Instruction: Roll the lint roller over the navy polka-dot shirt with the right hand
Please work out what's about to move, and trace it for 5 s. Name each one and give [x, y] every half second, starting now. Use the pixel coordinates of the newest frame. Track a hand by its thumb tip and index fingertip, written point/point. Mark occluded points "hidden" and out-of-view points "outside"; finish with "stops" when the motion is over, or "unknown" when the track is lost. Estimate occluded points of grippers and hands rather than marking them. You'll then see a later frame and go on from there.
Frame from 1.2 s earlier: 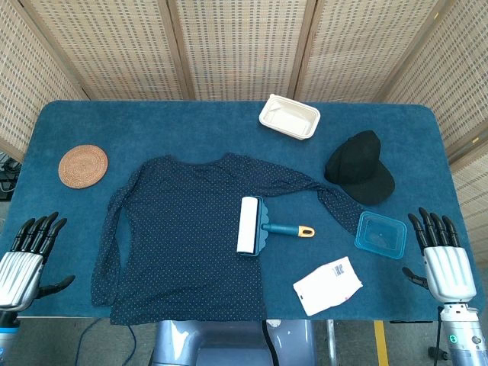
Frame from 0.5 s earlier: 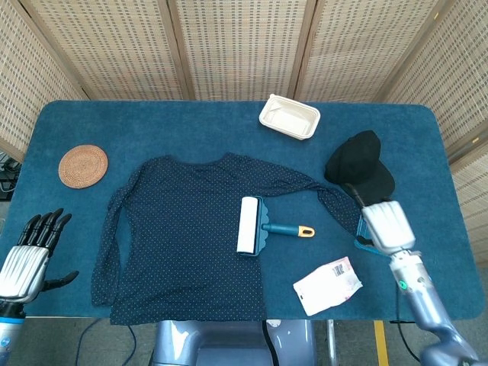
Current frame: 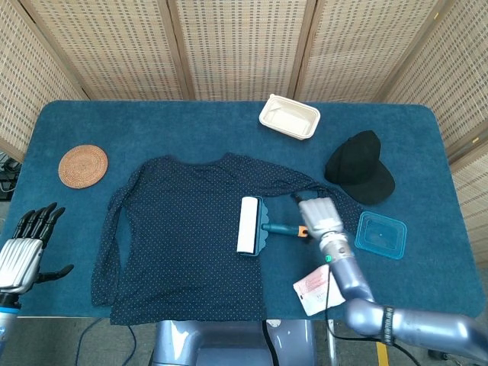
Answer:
teal lint roller: [263, 227] [263, 227] [263, 227] [263, 227] [261, 226] [250, 222] [228, 224] [229, 222] [259, 209] [262, 207] [239, 217]
right robot hand: [304, 238]/[293, 194] [284, 244]/[277, 210] [284, 239]/[278, 213] [280, 236]/[275, 219] [277, 233]/[272, 218] [264, 228]/[258, 214] [244, 225]/[237, 212] [249, 219]/[242, 207] [280, 205]/[273, 194] [283, 203]/[277, 193] [259, 213]/[254, 203]

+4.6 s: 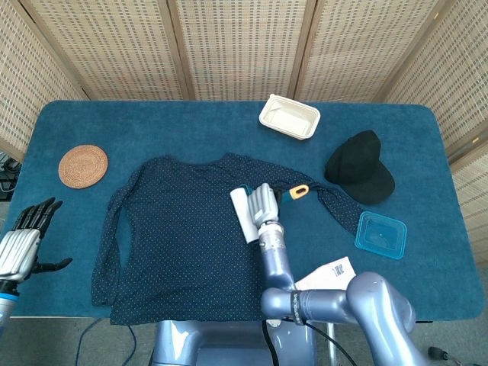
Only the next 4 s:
teal lint roller: [258, 209] [234, 219] [249, 211] [263, 202] [247, 209] [235, 216] [266, 199] [275, 200] [275, 201]
right robot hand: [279, 205]/[273, 194] [255, 215]/[249, 205] [268, 208]/[263, 198] [282, 200]/[276, 190] [267, 208]/[260, 198] [254, 214]/[247, 204] [284, 197]/[277, 188] [300, 199]/[275, 174] [307, 203]/[288, 164]

